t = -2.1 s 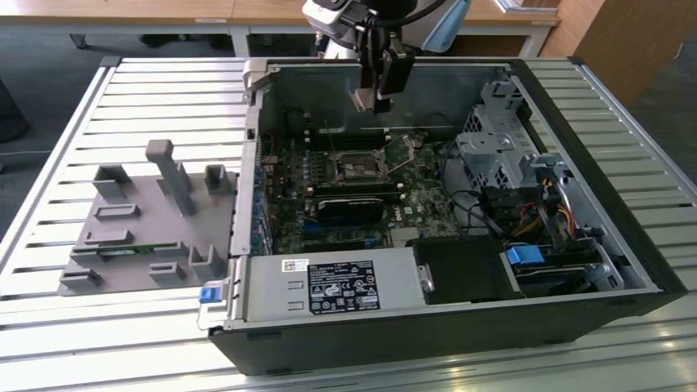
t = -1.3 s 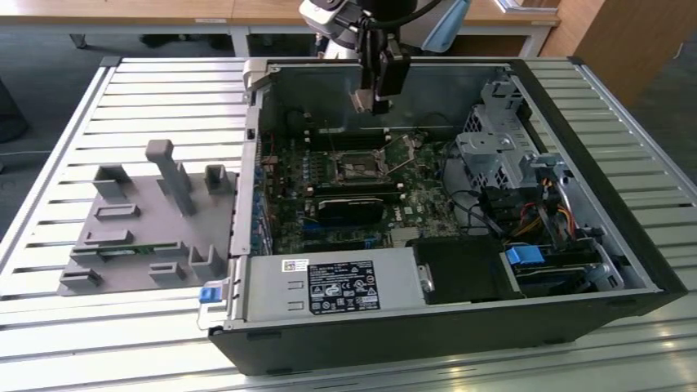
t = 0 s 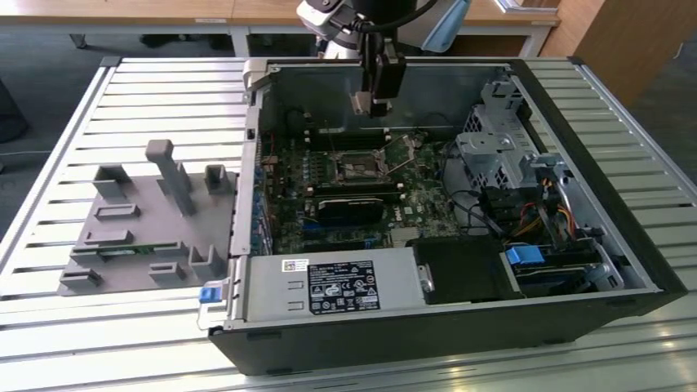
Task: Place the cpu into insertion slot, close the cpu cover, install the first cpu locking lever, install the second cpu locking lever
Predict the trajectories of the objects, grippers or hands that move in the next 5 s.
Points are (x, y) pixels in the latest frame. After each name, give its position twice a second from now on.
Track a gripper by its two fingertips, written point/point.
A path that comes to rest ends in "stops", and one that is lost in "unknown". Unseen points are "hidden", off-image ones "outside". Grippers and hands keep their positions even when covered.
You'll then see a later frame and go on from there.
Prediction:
silver cpu chip: (370, 102) (370, 103) (370, 104) (370, 106) (370, 108) (369, 110) (369, 113) (368, 115) stops
gripper: (381, 137)/(373, 116) (381, 138)/(373, 116) (381, 139)/(373, 117) (381, 140)/(373, 119) (381, 142)/(373, 121) (381, 144)/(372, 123) (381, 147)/(372, 125) (380, 149)/(372, 128) stops

